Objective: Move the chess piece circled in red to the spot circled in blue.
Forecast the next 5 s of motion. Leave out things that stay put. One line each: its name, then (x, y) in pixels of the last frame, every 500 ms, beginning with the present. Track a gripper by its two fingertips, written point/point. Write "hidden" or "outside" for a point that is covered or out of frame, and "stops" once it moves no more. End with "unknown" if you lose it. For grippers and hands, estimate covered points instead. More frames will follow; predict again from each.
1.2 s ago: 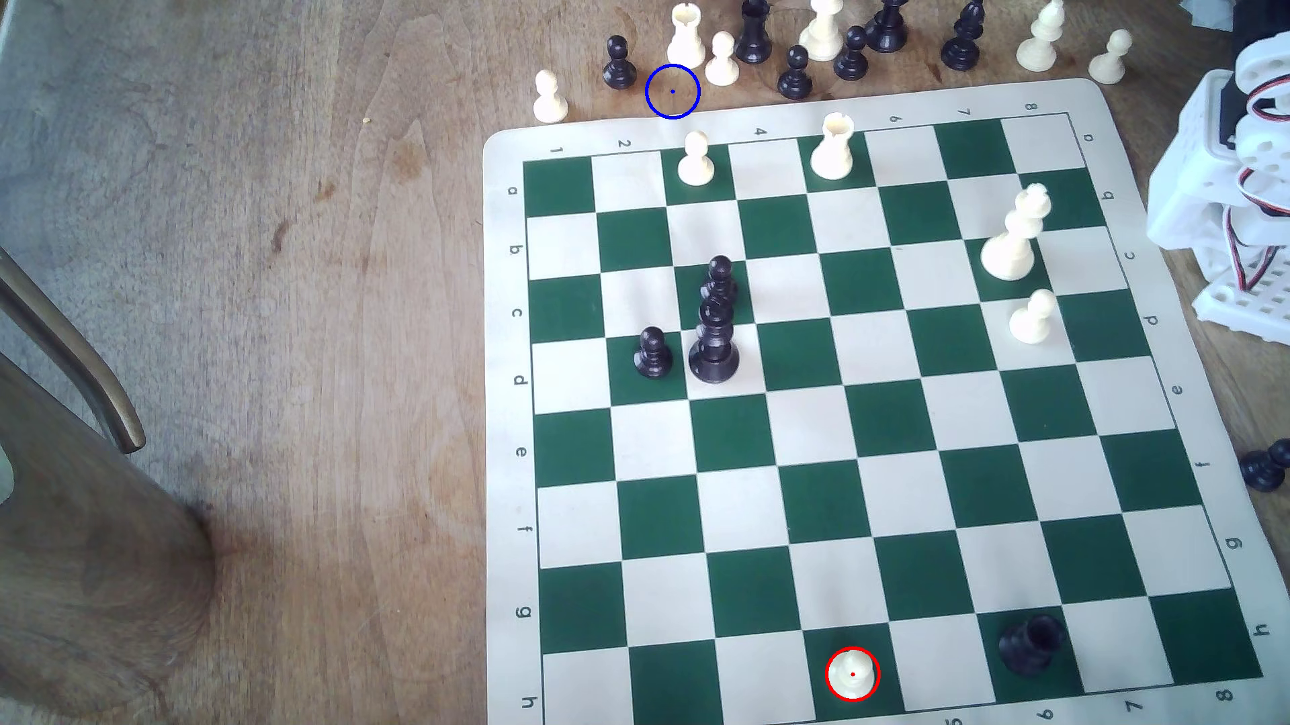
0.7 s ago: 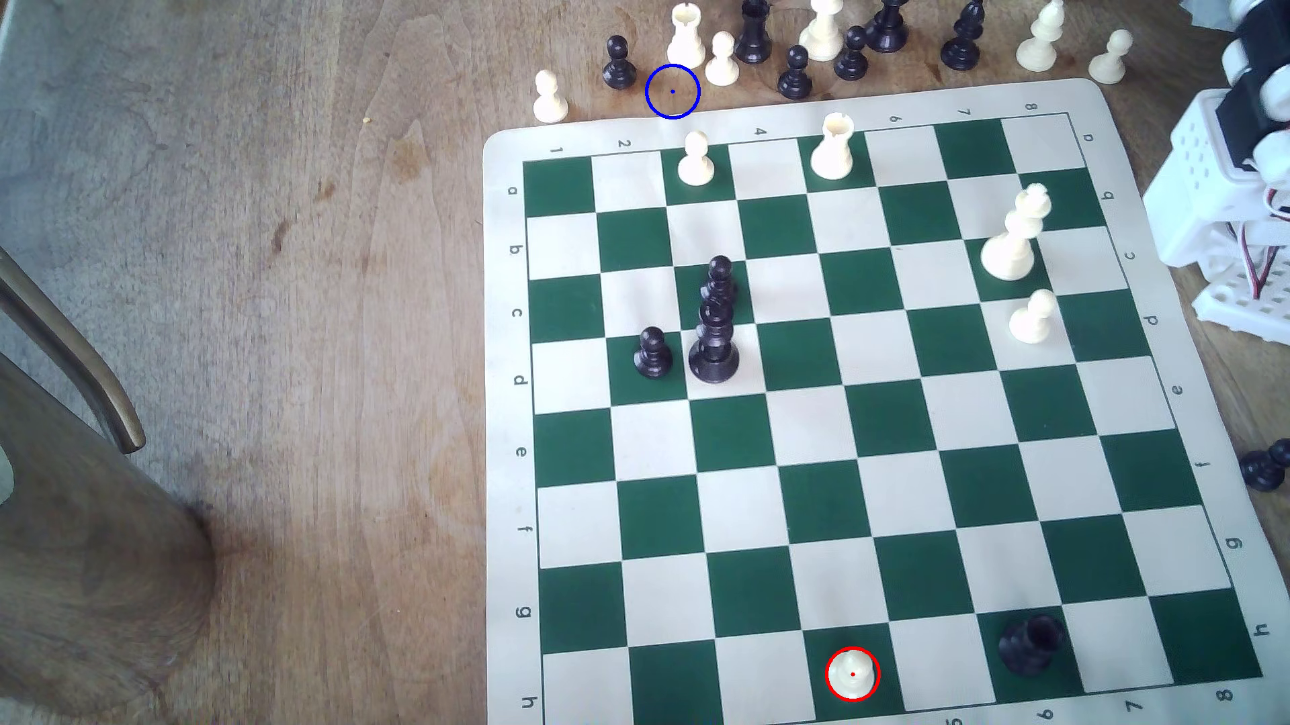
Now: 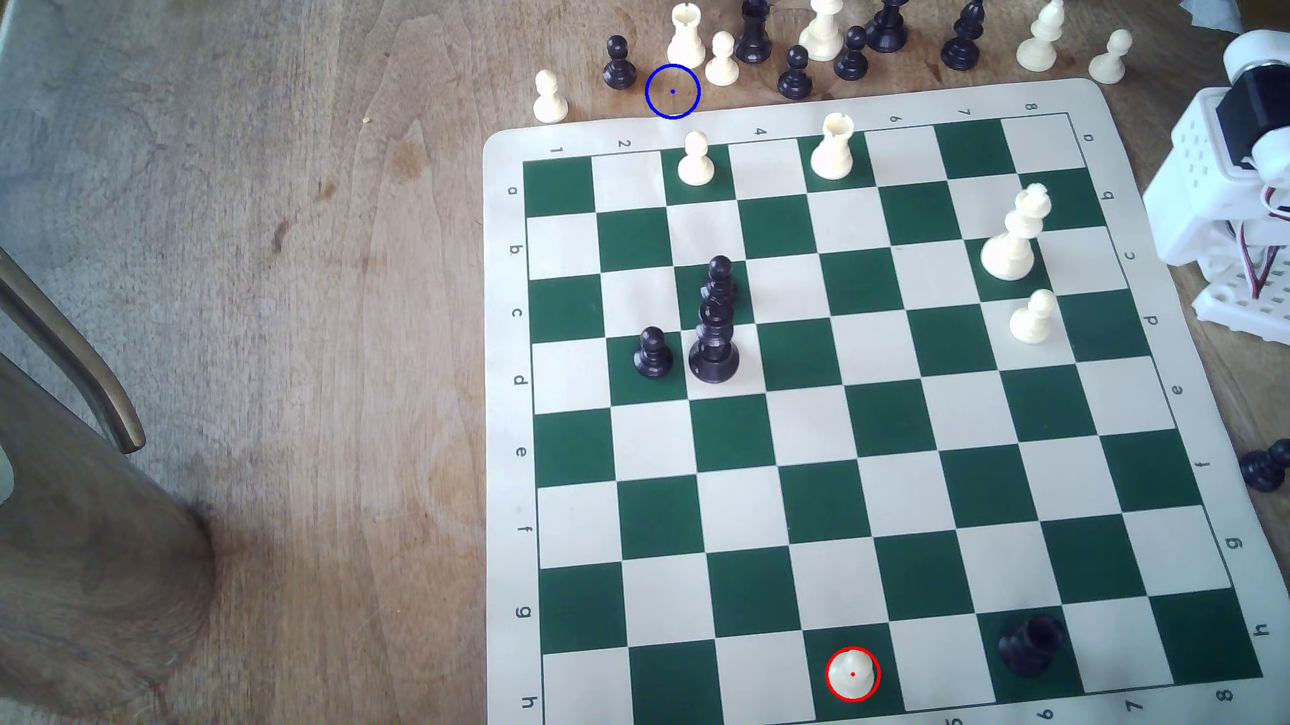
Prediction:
gripper: outside outside outside (883, 311)/(848, 237) (947, 520)/(901, 449) (885, 603)/(838, 527) (864, 652)/(823, 579) (858, 682)/(820, 612) (884, 706)/(856, 659) (865, 709)/(835, 658) (838, 699)/(815, 654)

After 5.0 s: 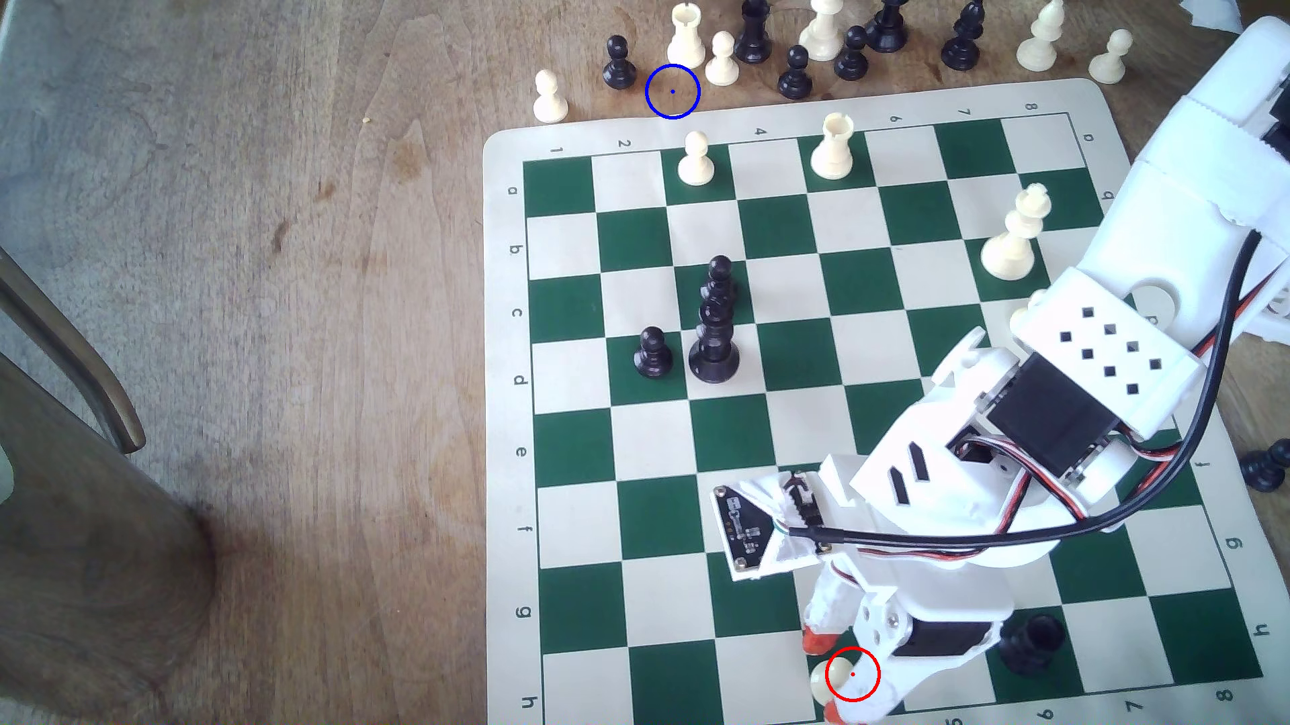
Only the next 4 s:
white pawn: (832, 681) (834, 656) (725, 485) (700, 298) (702, 117) (684, 68) (674, 83) stops
gripper: (838, 699)/(815, 654) (840, 697)/(837, 689) (715, 532)/(712, 525) (698, 181)/(697, 175) (702, 43)/(704, 38) (667, 105)/(669, 100) (644, 104)/(646, 100) (645, 84)/(647, 80) (642, 85)/(656, 60)

